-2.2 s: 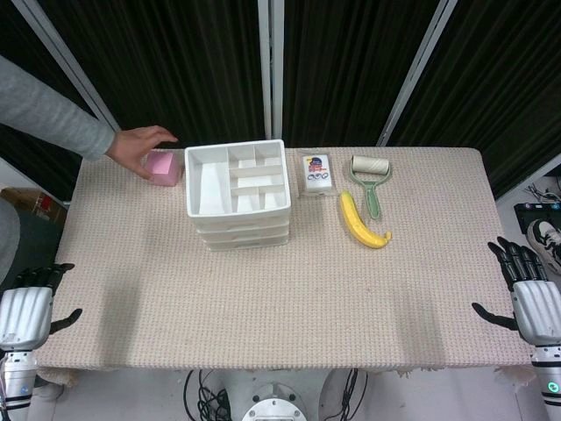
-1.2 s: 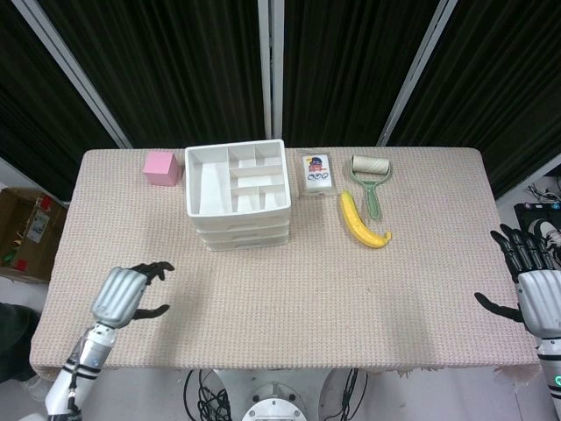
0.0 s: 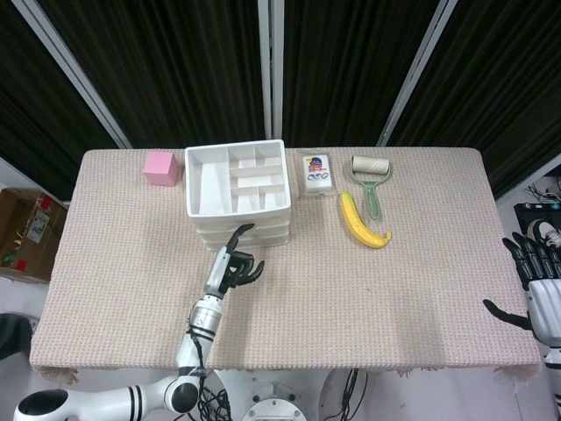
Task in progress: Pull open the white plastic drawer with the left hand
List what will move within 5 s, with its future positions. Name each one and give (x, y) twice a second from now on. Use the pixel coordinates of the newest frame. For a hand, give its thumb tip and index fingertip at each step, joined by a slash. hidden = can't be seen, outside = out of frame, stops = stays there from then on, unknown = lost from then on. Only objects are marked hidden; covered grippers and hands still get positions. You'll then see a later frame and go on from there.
translucent plastic drawer: (241, 209) (244, 208) (245, 207) (244, 212) (244, 214) (244, 214) (244, 214) (245, 219) (248, 232) (251, 250) (252, 250)
small green and black electronic device: hidden hidden hidden hidden hidden hidden hidden (244, 222) (246, 230) (249, 244) (250, 246)
left robot hand: (263, 261)/(253, 225) (265, 251)/(260, 222) (263, 248)/(260, 221) (259, 262)/(258, 248) (252, 273)/(255, 260) (232, 262)/(238, 237) (223, 254)/(230, 226) (226, 263)/(234, 238) (228, 280)/(236, 256) (229, 299)/(238, 275) (222, 295)/(237, 262)

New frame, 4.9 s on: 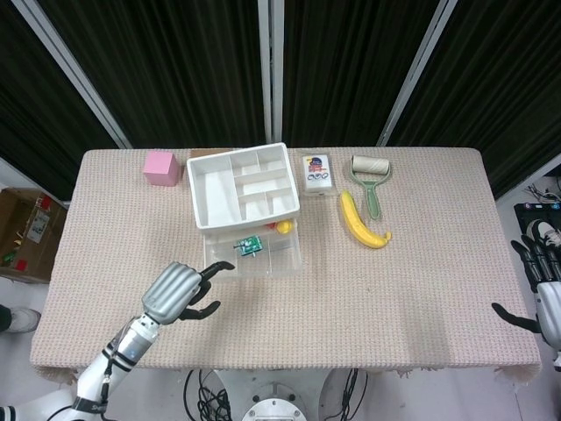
small green and black electronic device: (250, 246) (250, 246) (251, 246) hidden hidden hidden (264, 254) (288, 315) (283, 314) (283, 307) (283, 307)
left robot hand: (219, 303)/(234, 268) (231, 265)/(246, 238) (245, 255)/(263, 231) (249, 252)/(267, 230) (252, 251)/(272, 233) (251, 252)/(270, 235) (265, 264)/(279, 252) (291, 325)/(303, 317) (314, 318)/(293, 314) (215, 263)/(232, 221) (66, 290)/(51, 244)
right robot hand: (493, 304)/(512, 242) (489, 305)/(508, 242) (492, 309)/(512, 246) (494, 310)/(513, 247) (494, 310)/(515, 249) (495, 310)/(516, 249) (491, 310)/(510, 248) (492, 314)/(512, 251) (493, 315)/(513, 253) (489, 312)/(508, 250) (475, 309)/(489, 247)

